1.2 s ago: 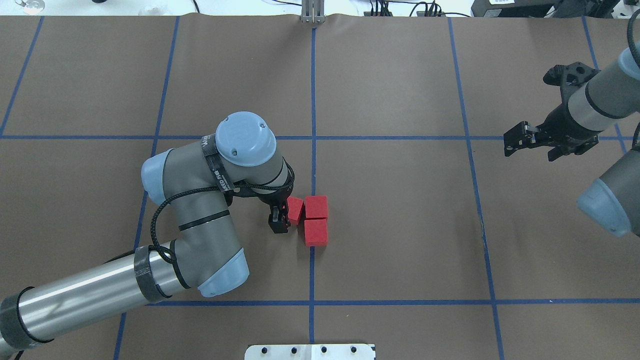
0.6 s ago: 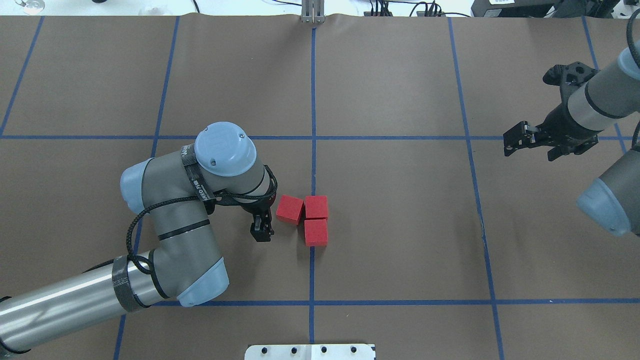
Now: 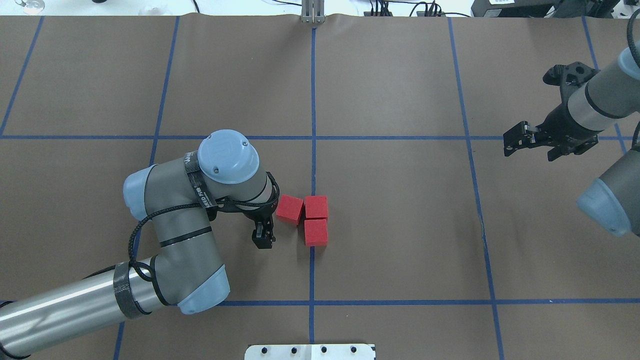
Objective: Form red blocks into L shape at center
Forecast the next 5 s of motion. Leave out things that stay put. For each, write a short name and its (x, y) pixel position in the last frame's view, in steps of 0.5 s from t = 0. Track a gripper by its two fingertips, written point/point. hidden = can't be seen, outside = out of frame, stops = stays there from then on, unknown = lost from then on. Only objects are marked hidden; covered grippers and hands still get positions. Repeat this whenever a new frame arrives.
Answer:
robot's left gripper: (271, 239)/(274, 203) (275, 245)/(278, 208) (276, 249)/(279, 212) (275, 253)/(279, 215) (243, 257)/(251, 219) (185, 236)/(206, 200) (91, 192)/(130, 168) outside/(10, 145) outside outside outside
robot's right gripper: (507, 153)/(547, 157) (508, 154)/(548, 158) (508, 153)/(548, 157) (507, 153)/(547, 157) (506, 153)/(547, 157) (507, 152)/(548, 155) (523, 141)/(564, 145) (576, 121)/(615, 122) (600, 118)/(638, 118) (608, 116)/outside (610, 117)/outside

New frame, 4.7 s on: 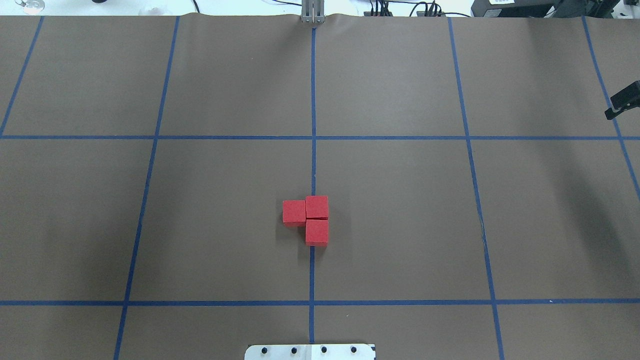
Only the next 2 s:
robot's right gripper: (609, 116)/outside (611, 118)/outside (617, 117)/outside (622, 117)/outside (629, 119)/outside

